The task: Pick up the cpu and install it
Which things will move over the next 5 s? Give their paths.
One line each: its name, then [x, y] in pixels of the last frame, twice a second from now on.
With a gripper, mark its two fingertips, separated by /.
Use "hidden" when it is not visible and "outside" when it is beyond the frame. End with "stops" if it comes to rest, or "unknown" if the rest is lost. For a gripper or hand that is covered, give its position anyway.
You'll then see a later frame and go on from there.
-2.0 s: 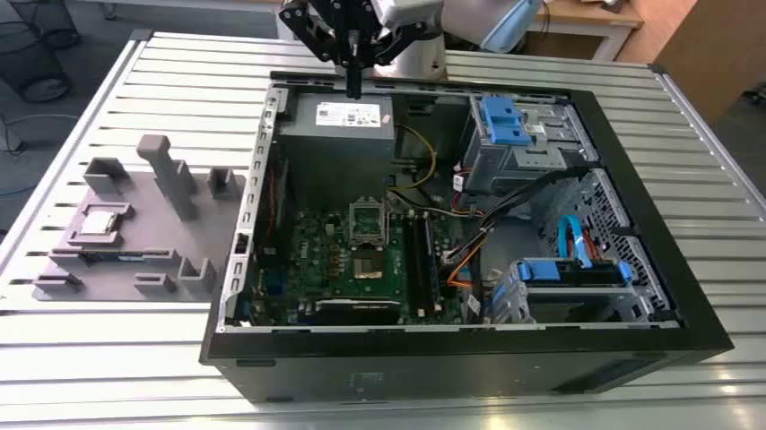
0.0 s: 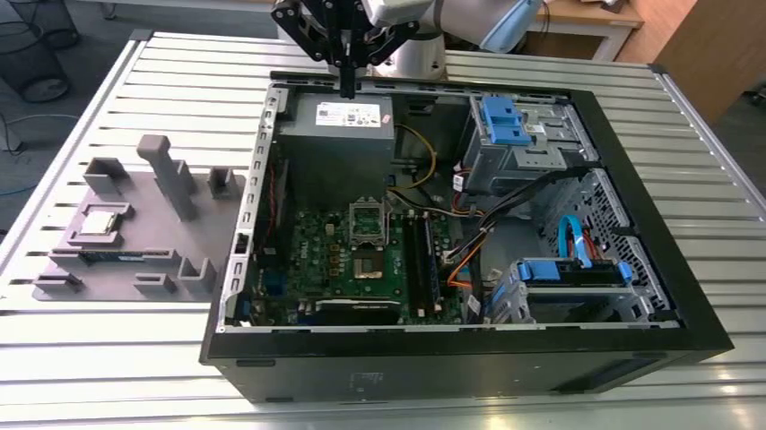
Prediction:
gripper: [349, 107]/[348, 107] [348, 107]/[348, 107] [347, 107]/[346, 107] [345, 107]/[345, 107] [342, 107]/[342, 107] [340, 107]/[339, 107] [339, 107]/[339, 107] [338, 107]/[337, 107] stops

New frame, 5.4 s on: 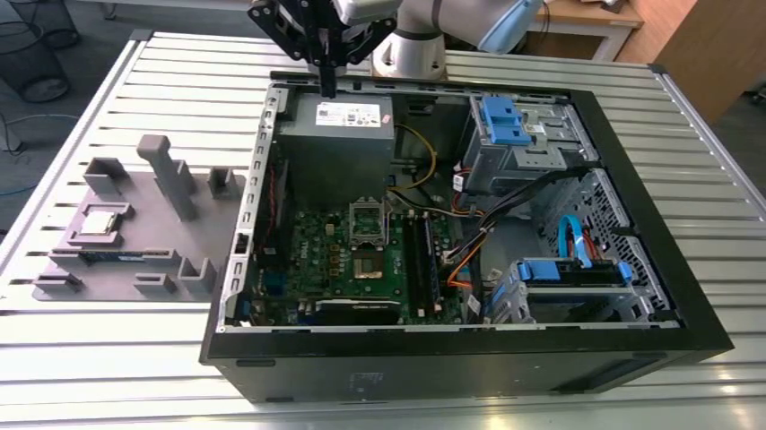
gripper: [331, 107]/[330, 107] [327, 107]/[327, 107] [324, 107]/[323, 107] [320, 107]/[320, 107] [319, 107]/[318, 107] [318, 107]/[317, 107] [315, 107]/[314, 107] [312, 107]/[311, 107] [310, 107]/[309, 107] stops

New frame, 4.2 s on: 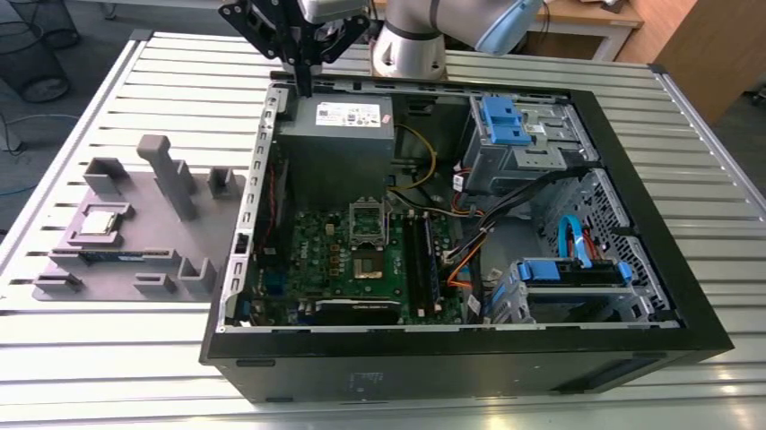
gripper: [309, 107]/[308, 107] [306, 107]/[306, 107] [304, 107]/[303, 107] [301, 107]/[300, 106] [297, 106]/[297, 106] [294, 106]/[294, 106] [292, 106]/[292, 106] [290, 106]/[290, 106] [288, 106]/[287, 106] stops

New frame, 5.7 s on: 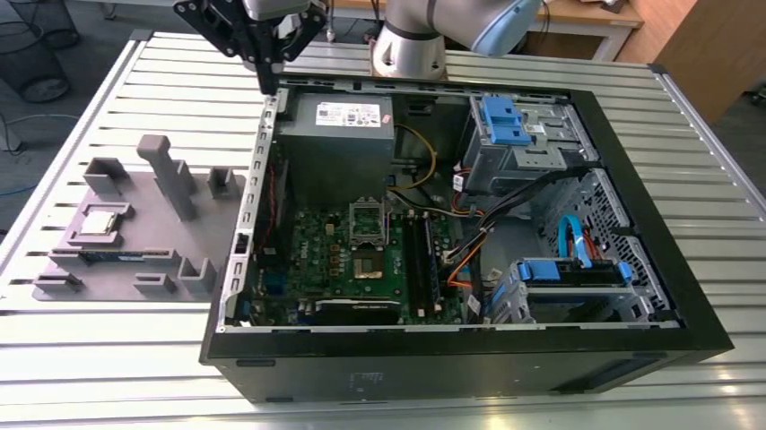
gripper: [275, 106]/[274, 106] [269, 106]/[268, 106] [263, 106]/[263, 106] [258, 106]/[257, 106] [253, 106]/[252, 106] [247, 106]/[247, 106] [242, 106]/[242, 106] [238, 106]/[238, 106] [234, 106]/[233, 106] [229, 106]/[228, 106] [223, 106]/[223, 106]

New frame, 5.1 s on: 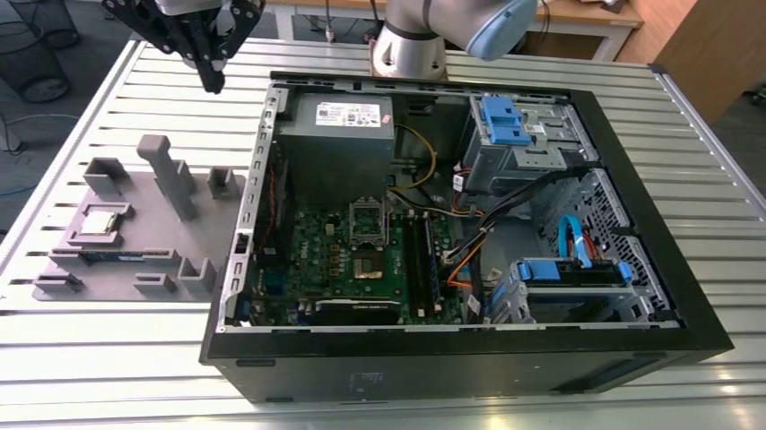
gripper: [222, 106]/[222, 106] [216, 106]/[215, 106] [209, 106]/[209, 106] [202, 106]/[202, 106] [196, 106]/[195, 106] [189, 106]/[188, 106] [183, 106]/[183, 106] [179, 106]/[179, 106] [175, 106]/[175, 106] stops

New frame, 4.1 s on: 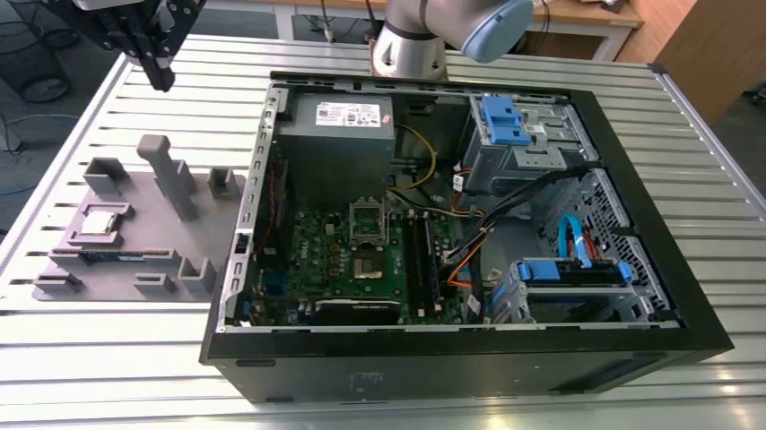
gripper: [175, 106]/[174, 106] [172, 106]/[171, 106] [169, 106]/[169, 106] [165, 106]/[164, 106] [159, 106]/[159, 106] [154, 106]/[153, 106] [149, 106]/[149, 106] [145, 106]/[144, 106] [141, 106]/[140, 106] stops

